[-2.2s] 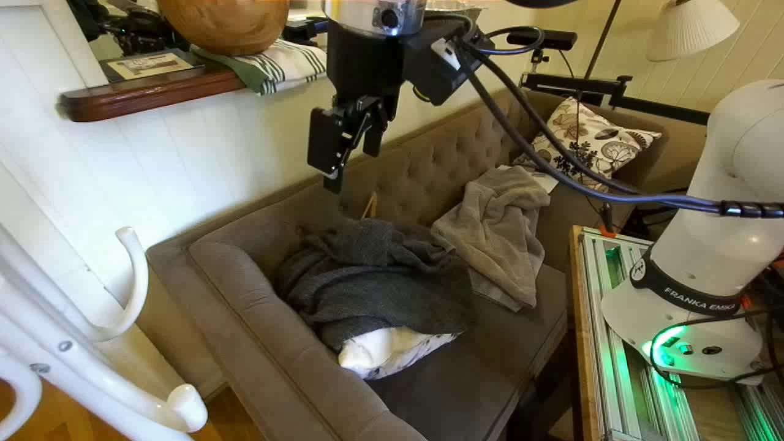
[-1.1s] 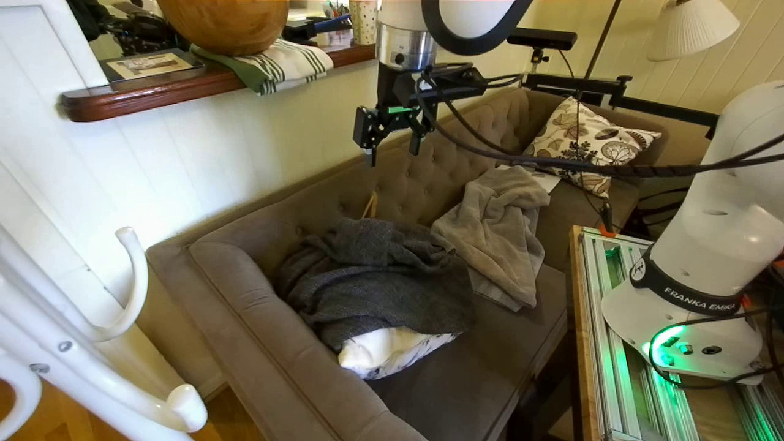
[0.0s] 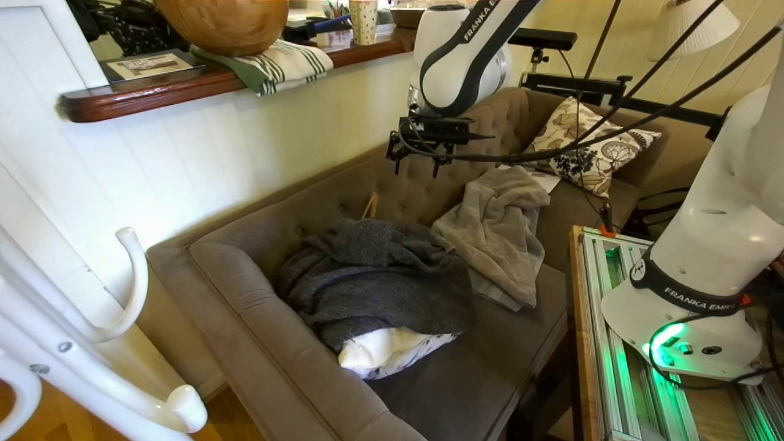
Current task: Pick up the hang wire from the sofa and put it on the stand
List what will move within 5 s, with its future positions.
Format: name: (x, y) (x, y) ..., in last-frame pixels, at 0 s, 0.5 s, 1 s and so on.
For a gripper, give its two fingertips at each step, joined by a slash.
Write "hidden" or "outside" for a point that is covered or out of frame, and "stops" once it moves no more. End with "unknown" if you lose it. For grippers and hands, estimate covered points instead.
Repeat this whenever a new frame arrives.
wooden clothes hanger: (364, 236) (364, 236) (364, 236) (364, 236) (364, 236) (364, 236) (364, 236) (364, 236) (366, 238) (370, 237) (384, 219)
gripper: (432, 175)/(397, 173) (429, 172)/(397, 168) (407, 181)/(382, 172) (397, 195)/(375, 185) (396, 197)/(375, 187) (390, 197)/(370, 189) (388, 201)/(369, 193) (383, 200)/(371, 195) (380, 205)/(377, 204) (383, 202)/(380, 200) (403, 175)/(400, 173)

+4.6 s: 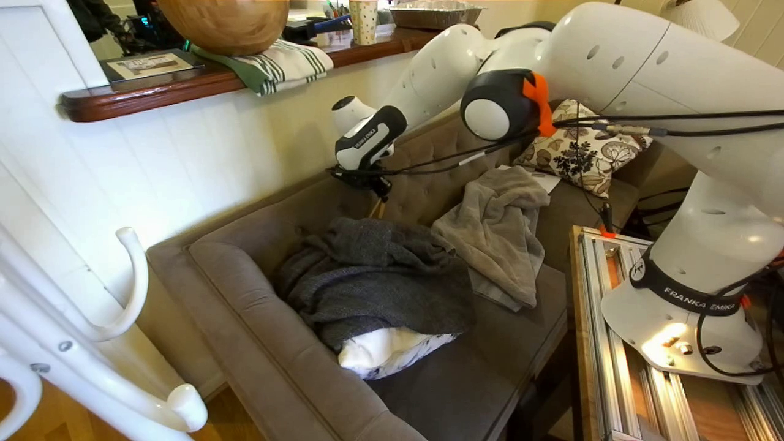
wooden clothes hanger: (371, 236) (386, 215) (395, 198) (393, 197) (390, 179) (387, 161) (355, 131) (326, 108) (314, 116) (301, 138) (266, 151)
gripper: (385, 199)/(383, 198) (408, 167)/(405, 166) (420, 144)/(417, 142) (416, 146)/(413, 144) (414, 121)/(410, 119) (414, 96)/(410, 94) (391, 55)/(386, 53) (350, 24)/(345, 20) (347, 27)/(342, 24) (321, 54)/(315, 52) (273, 19)/(267, 16)

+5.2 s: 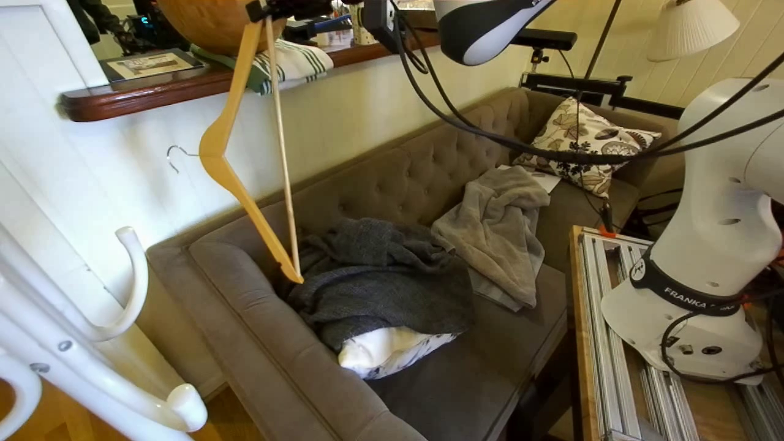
wooden clothes hanger: (250, 153) (230, 177) (211, 201) (198, 192) (169, 213) (153, 264) (147, 302) (157, 321) (155, 320) (147, 313) (145, 313)
gripper: (255, 19)/(249, 16) (252, 25)/(246, 22) (191, 57)/(185, 56) (166, 58)/(160, 60) (119, 78)/(113, 81) (81, 132)/(75, 136) (82, 173)/(76, 178) (86, 196)/(80, 201) (82, 196)/(76, 201) (71, 191)/(64, 195) (67, 193)/(61, 197)

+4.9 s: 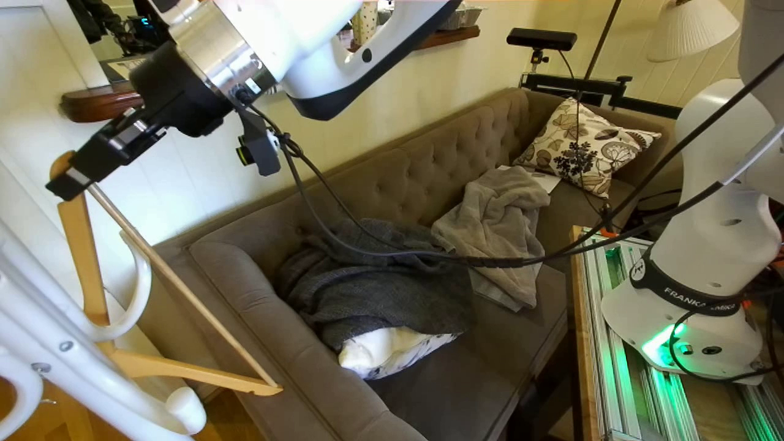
wooden clothes hanger: (145, 314) (151, 310) (158, 306) (167, 314) (176, 322) (185, 330) (205, 333) (216, 334) stops
gripper: (67, 192)/(61, 197) (86, 190)/(81, 194) (93, 174)/(87, 178) (97, 202)/(91, 206) (95, 215)/(88, 219) (148, 262)/(135, 281) (142, 228)/(117, 261) (79, 66)/(30, 70) (142, 81)/(98, 73) (299, 106)/(280, 114) (385, 172)/(375, 186)

